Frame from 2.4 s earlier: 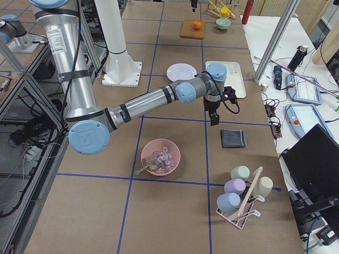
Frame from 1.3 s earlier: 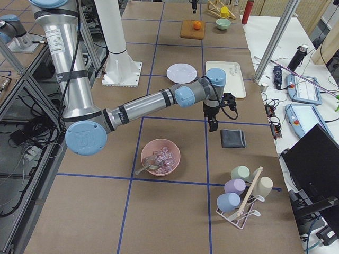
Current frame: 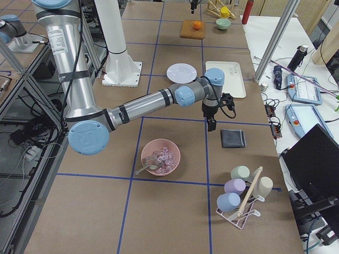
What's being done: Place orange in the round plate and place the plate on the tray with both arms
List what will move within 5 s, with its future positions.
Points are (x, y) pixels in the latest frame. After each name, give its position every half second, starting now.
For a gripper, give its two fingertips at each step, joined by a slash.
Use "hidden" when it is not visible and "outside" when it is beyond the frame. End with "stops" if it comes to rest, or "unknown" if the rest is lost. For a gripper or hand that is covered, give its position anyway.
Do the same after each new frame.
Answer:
orange: (197, 25) (197, 25) (197, 25) (197, 25) (197, 25) (197, 25) (197, 26) (198, 30) (199, 33) (192, 50) (186, 62)
robot's left gripper: (196, 10)/(193, 14) (195, 10)/(192, 14) (196, 10)/(193, 15) (199, 13)/(197, 18) (201, 17)/(199, 22) (200, 22)/(198, 27) (199, 24)/(197, 28) (199, 25)/(198, 28) (199, 31)/(200, 35) (192, 51)/(194, 54) (185, 62)/(188, 66)
robot's right gripper: (206, 117)/(210, 130) (205, 115)/(209, 128) (203, 114)/(208, 127) (202, 114)/(206, 127) (202, 115)/(205, 128) (201, 115)/(204, 127) (200, 115)/(204, 127) (200, 114)/(204, 127) stops

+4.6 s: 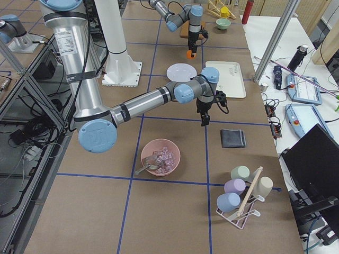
orange: (191, 55) (185, 64) (183, 68) (182, 71) (181, 72) (182, 72) (182, 72) (182, 72) hidden hidden (182, 72)
robot's left gripper: (190, 54)/(193, 57) (184, 63)/(186, 68) (182, 68)/(184, 72) (181, 70)/(183, 75) (181, 70)/(183, 75) (182, 59)/(184, 65) (190, 45)/(192, 50) (196, 37)/(198, 42) (198, 35)/(200, 40) stops
robot's right gripper: (199, 113)/(203, 125) (199, 111)/(203, 124) (199, 111)/(203, 124) (199, 113)/(203, 125) (199, 112)/(204, 124) (200, 108)/(204, 120) (193, 93)/(194, 105) (187, 84)/(186, 96) (189, 74)/(185, 86) (188, 71)/(183, 82) (187, 73)/(182, 84)

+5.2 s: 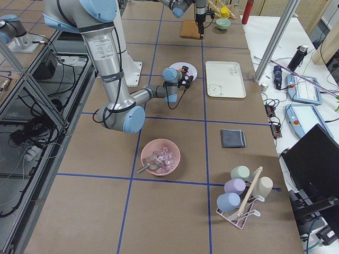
orange: (182, 72) (182, 72) (182, 72) (182, 72) (183, 72) (186, 72) (191, 68) (203, 70) (216, 73) (223, 74) (229, 75)
round white plate: (182, 72) (182, 72) (182, 72) (182, 72) (182, 72) (183, 71) (188, 68) (199, 69) (212, 72) (219, 73) (225, 74)
robot's right gripper: (187, 72)/(182, 84) (188, 72)/(183, 84) (186, 75)/(180, 86) (183, 76)/(179, 86) (182, 77)/(178, 85) (180, 78)/(179, 80) (185, 72)/(185, 73) (196, 71)/(196, 72) (209, 74)/(208, 75) (218, 74)/(217, 74) (218, 73)/(218, 74)

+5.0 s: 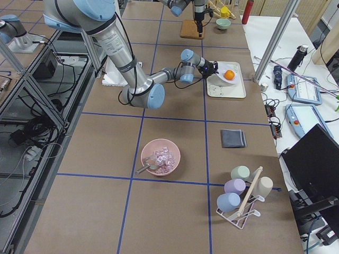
robot's left gripper: (199, 32)/(201, 37) (199, 33)/(201, 37) (199, 33)/(201, 37) (199, 33)/(201, 37) (200, 31)/(201, 36) (202, 24)/(203, 29) (205, 13)/(204, 18) (205, 4)/(203, 9) (203, 2)/(201, 7) (199, 2)/(197, 6) (198, 3)/(195, 7)
robot's right gripper: (218, 73)/(218, 74) (219, 73)/(216, 75) (217, 69)/(209, 76) (210, 68)/(201, 76) (207, 74)/(199, 84) (213, 87)/(207, 100) (219, 110)/(218, 125) (216, 128)/(220, 143) (208, 128)/(213, 144) (205, 129)/(209, 145) (204, 130)/(207, 146)

